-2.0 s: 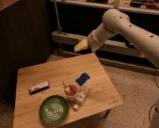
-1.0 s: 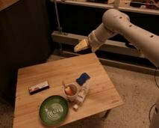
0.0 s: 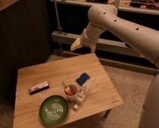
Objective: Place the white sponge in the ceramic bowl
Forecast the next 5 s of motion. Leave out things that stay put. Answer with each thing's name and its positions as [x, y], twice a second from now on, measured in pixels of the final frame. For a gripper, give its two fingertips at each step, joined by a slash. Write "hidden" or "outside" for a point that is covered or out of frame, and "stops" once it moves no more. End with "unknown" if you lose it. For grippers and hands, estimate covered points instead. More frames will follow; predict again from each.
blue sponge: [83, 79] [83, 79] [83, 79] [83, 79] [83, 79] [83, 79] [83, 79] [83, 79] [83, 79] [83, 79] [79, 72]
robot's right gripper: [73, 52]/[91, 53] [74, 62]/[91, 63] [75, 68]/[91, 69] [75, 72]/[91, 74] [74, 74]/[90, 76] [75, 77]/[89, 79] [74, 78]/[88, 81] [74, 79]/[88, 82] [77, 81]/[85, 82] [80, 81]/[82, 82] [80, 76]/[83, 76]

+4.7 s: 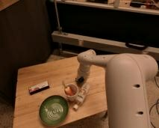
blue sponge: [81, 78] [78, 68] [80, 68] [85, 69] [87, 69] stops
robot's right gripper: [80, 80]/[83, 81] [80, 71]/[83, 71] [74, 62]/[77, 63] [65, 67]/[73, 67] [62, 70]/[79, 67] [70, 61]/[86, 59] [78, 56]/[91, 54] [79, 57]/[91, 54] [83, 64]/[94, 58] [82, 64]/[92, 57] [82, 68]/[91, 61]

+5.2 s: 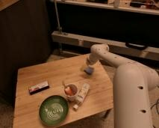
blue sponge: [87, 69] [87, 69] [86, 70] [84, 69] [79, 63] [75, 60] [68, 69] [60, 82] [57, 87] [55, 90] [54, 94]
robot's right gripper: [81, 69]/[90, 62] [80, 70]/[89, 63] [81, 70]/[87, 66] [83, 66]/[84, 65] [79, 59]/[80, 58] [76, 56]/[76, 56] [69, 63]/[70, 62] [60, 77]/[60, 76] [56, 84]/[57, 83] [54, 84]/[54, 83] [53, 88]/[54, 87]

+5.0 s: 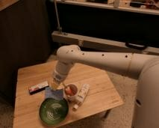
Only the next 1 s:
blue sponge: [54, 94] [54, 98] [53, 101]
robot's right gripper: [53, 88]/[54, 87] [52, 93]/[53, 92] [49, 102]/[52, 91]

